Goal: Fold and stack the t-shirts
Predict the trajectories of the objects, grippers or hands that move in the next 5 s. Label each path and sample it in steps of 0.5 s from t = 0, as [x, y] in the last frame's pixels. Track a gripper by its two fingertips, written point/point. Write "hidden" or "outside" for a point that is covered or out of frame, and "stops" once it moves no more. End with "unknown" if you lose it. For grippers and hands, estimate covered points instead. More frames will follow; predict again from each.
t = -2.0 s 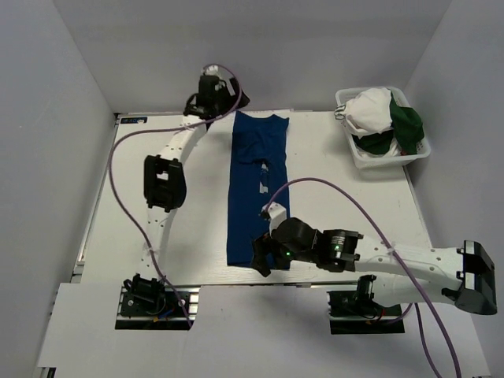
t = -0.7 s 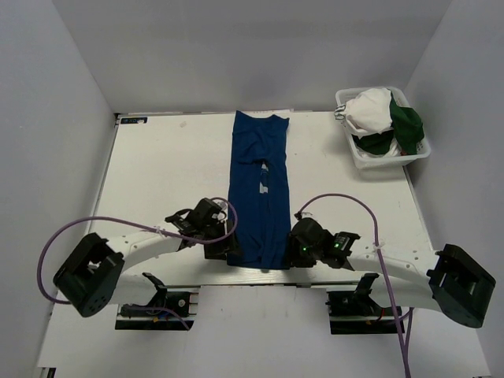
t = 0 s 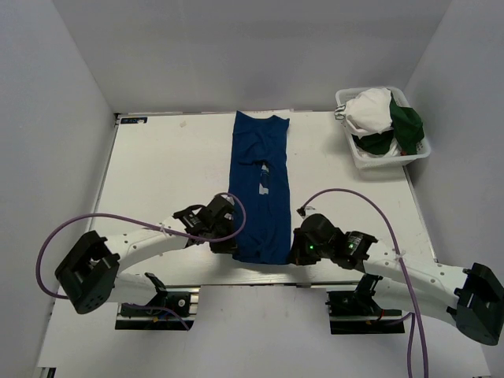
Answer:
navy blue t-shirt: [261, 189] [261, 183] [258, 167] [256, 163] stops
robot's left gripper: [237, 251]/[237, 251] [241, 238]/[241, 238] [240, 181]/[240, 181] [233, 169]/[233, 169] [222, 166]/[244, 161] [193, 184]/[216, 174] [181, 209]/[204, 197] [178, 210]/[201, 199] [183, 210]/[207, 199] [185, 206]/[209, 196] [190, 205]/[214, 197]
robot's right gripper: [287, 259]/[287, 259] [287, 243]/[287, 243] [283, 189]/[283, 189] [279, 173]/[279, 173] [274, 165]/[284, 166] [256, 184]/[277, 180] [242, 180]/[262, 173] [253, 144]/[273, 137] [248, 182]/[267, 170] [245, 188]/[262, 177] [251, 139]/[272, 132]

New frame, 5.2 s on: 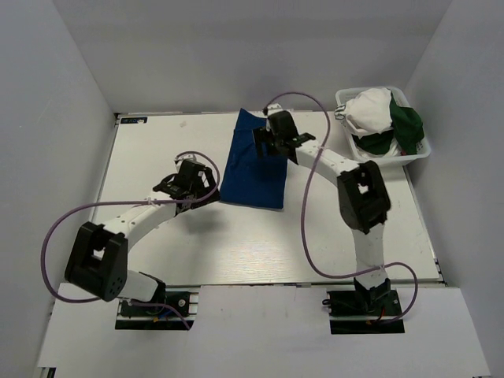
navy blue t-shirt: [256, 162] [256, 162] [257, 163] [257, 169] [259, 189] [256, 185] [257, 178] [257, 170] [256, 164] [257, 178] [258, 211]
robot's left gripper: [193, 204]/[217, 196] [211, 202]/[227, 198] [226, 198]/[226, 198] [227, 211]/[227, 211] [231, 210]/[231, 210] [228, 177]/[228, 177] [231, 151]/[231, 151] [230, 142]/[239, 138] [222, 148]/[242, 141] [229, 168]/[249, 162] [223, 204]/[244, 202]
robot's right gripper: [258, 151]/[279, 146] [266, 200]/[287, 200] [270, 204]/[282, 205] [282, 214]/[282, 214] [288, 226]/[288, 226] [284, 192]/[284, 192] [289, 171]/[289, 171] [280, 150]/[292, 151] [276, 142]/[295, 141] [261, 177]/[278, 175] [266, 222]/[283, 216]

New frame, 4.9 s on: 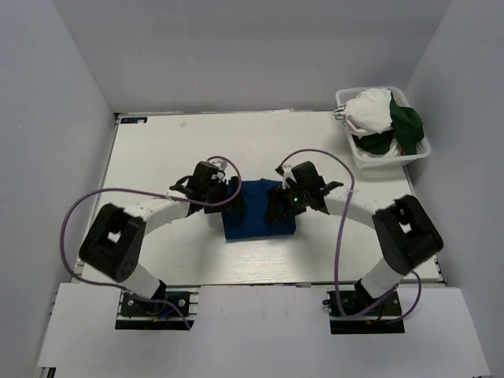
navy blue t-shirt: [258, 210] [258, 216] [258, 216] [258, 214] [258, 214] [256, 212] [254, 208] [252, 203] [249, 202] [248, 201] [230, 178]
robot's left gripper: [224, 208]/[245, 205] [223, 181]/[244, 179] [230, 186]/[241, 185] [236, 183]/[240, 183] [238, 183]/[241, 183] [240, 176]/[240, 176] [228, 172]/[228, 172] [218, 174]/[219, 174] [202, 173]/[225, 167] [222, 199]/[224, 199] [207, 172]/[208, 172]
robot's right gripper: [265, 218]/[282, 212] [272, 193]/[293, 190] [279, 193]/[297, 194] [283, 191]/[285, 191] [282, 190]/[286, 190] [285, 184]/[285, 184] [282, 182]/[282, 182] [274, 176]/[284, 177] [279, 169]/[299, 170] [289, 187]/[309, 188] [295, 187]/[316, 188]

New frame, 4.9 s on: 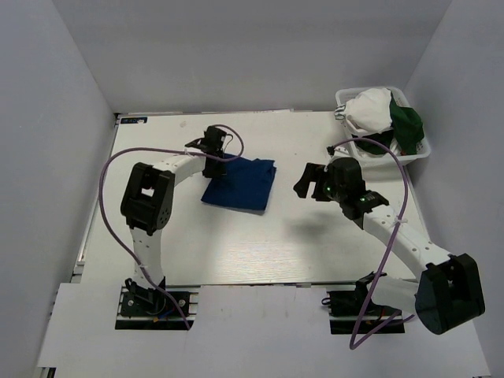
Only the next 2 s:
navy blue t-shirt: [240, 183] [194, 156] [158, 144] [146, 141] [145, 140]
robot's left gripper: [215, 176]/[216, 176] [166, 153]/[167, 153] [130, 147]/[131, 147] [103, 138]/[124, 139] [114, 104]/[140, 96]

